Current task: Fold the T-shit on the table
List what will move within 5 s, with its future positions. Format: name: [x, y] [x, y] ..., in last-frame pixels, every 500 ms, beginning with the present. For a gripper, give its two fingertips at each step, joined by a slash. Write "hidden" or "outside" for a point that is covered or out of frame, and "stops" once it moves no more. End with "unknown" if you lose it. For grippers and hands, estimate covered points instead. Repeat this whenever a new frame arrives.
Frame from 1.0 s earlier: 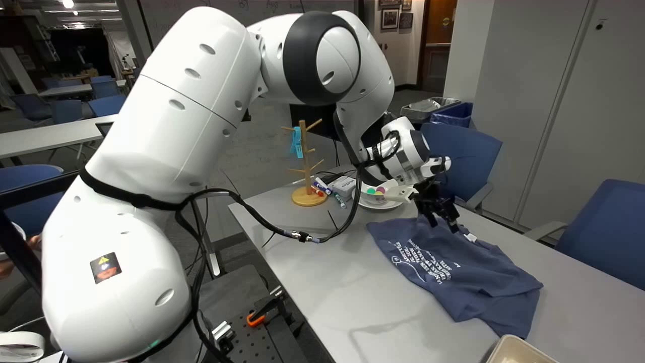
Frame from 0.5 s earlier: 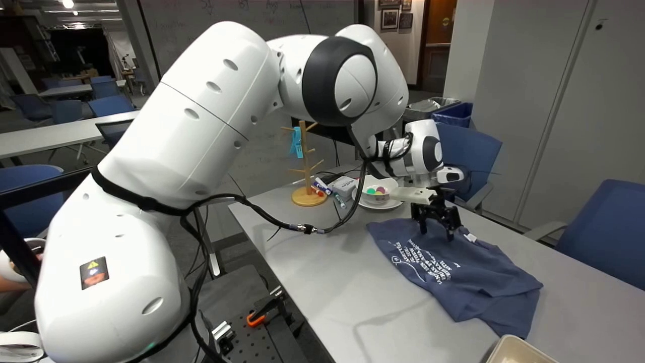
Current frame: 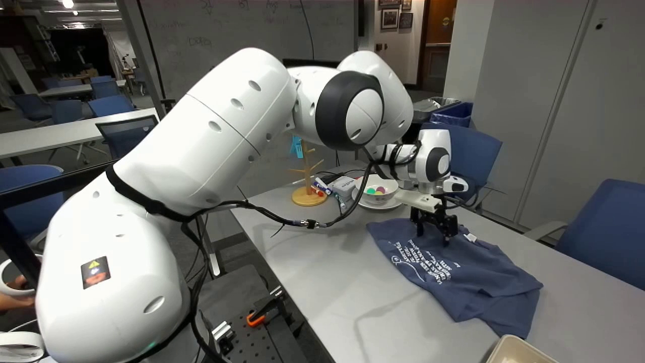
blue T-shirt with white print: [459, 270] [459, 270] [459, 270] [452, 279] [436, 290] [413, 300] [401, 292] stops
gripper: [446, 246]/[422, 236] [450, 261]/[430, 251] [445, 267]/[426, 255] [439, 273]/[420, 261] [425, 286]/[405, 272] [404, 296]/[381, 282] [392, 276]/[369, 266] [401, 251]/[377, 245] [395, 233]/[372, 228] [381, 227]/[360, 218] [378, 217]/[360, 203]

